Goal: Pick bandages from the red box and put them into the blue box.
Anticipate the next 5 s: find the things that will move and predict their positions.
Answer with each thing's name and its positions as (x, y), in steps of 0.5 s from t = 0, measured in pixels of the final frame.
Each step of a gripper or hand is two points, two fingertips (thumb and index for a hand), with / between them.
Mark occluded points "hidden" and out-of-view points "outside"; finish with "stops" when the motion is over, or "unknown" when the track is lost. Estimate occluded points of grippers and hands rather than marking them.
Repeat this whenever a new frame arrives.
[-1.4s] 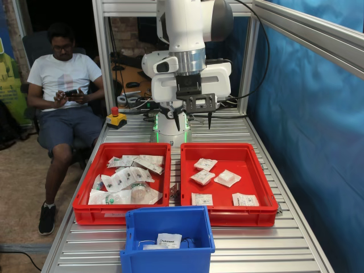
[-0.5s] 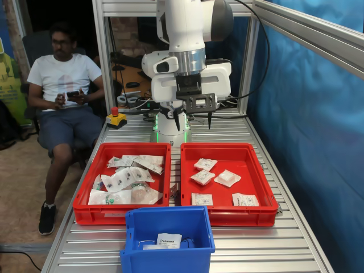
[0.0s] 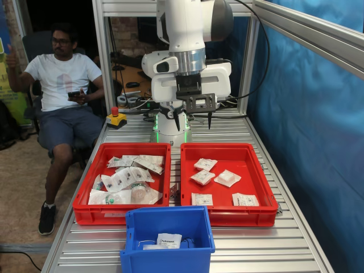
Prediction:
hand on the left: (9, 45)/(14, 57) (21, 71)/(23, 80) (33, 96)/(32, 103) (44, 122)/(42, 126) (43, 121)/(43, 125) (42, 121)/(44, 125) (42, 121)/(44, 125) (42, 121)/(44, 125) (42, 120)/(44, 124) (39, 118)/(41, 121) (38, 117)/(40, 121)
gripper: (179, 125)/(208, 123) (179, 125)/(208, 123) (179, 125)/(208, 123) (179, 125)/(208, 124) (177, 132)/(206, 131) (173, 153)/(201, 153) (172, 166)/(199, 167) (172, 175)/(198, 177) (177, 177)/(203, 179) (184, 177)/(210, 178) (189, 179)/(215, 180)

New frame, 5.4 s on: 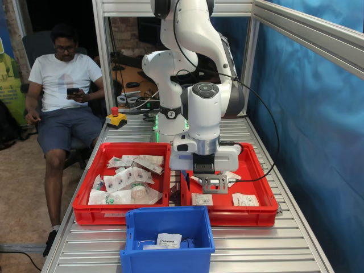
gripper: (189, 185)/(215, 186) (193, 187)/(218, 188) (194, 191)/(219, 191) (196, 192)/(221, 192) (194, 194)/(219, 195) (192, 196)/(217, 197) (191, 200)/(215, 202) (190, 203)/(214, 204) stops

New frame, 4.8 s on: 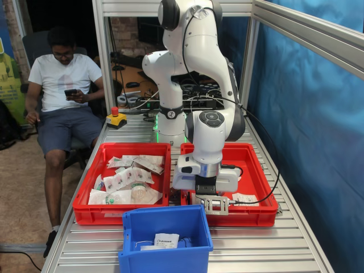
gripper: (190, 203)/(214, 205) (190, 204)/(215, 205) (192, 203)/(215, 204) (193, 202)/(216, 204) (192, 202)/(216, 203) (192, 202)/(216, 204) (192, 202)/(216, 204) (196, 202)/(213, 203) (200, 203)/(208, 203) (202, 203)/(206, 203) (202, 202)/(205, 203)

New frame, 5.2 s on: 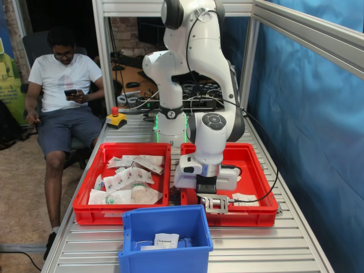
white bandage packet: (205, 198) (195, 190) (185, 182) (175, 174) (169, 176) (163, 179) (157, 193) (155, 205) (157, 207) (169, 224) (183, 247)
hand on the left: (38, 118)/(40, 122) (38, 118)/(40, 122) (38, 118)/(40, 122) (38, 118)/(40, 122) (38, 118)/(40, 122) (38, 118)/(40, 122) (38, 118)/(40, 122) (38, 118)/(40, 122) (38, 118)/(40, 122) (45, 109)/(50, 115) (53, 99)/(62, 107)
gripper: (200, 201)/(204, 201) (198, 191)/(202, 191) (190, 178)/(194, 178) (171, 170)/(176, 171) (159, 165)/(164, 166) (158, 178)/(163, 179) (152, 191)/(157, 192) (151, 203)/(156, 205) (154, 203)/(159, 205) (153, 202)/(161, 204) (146, 200)/(168, 206)

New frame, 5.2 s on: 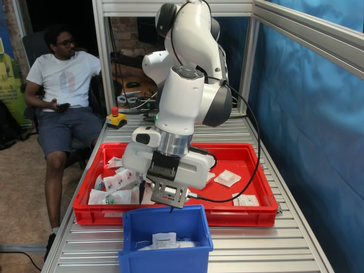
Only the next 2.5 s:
gripper: (143, 197)/(170, 205) (147, 181)/(179, 190) (153, 158)/(187, 165) (172, 141)/(205, 142) (168, 126)/(200, 126) (165, 113)/(195, 114)

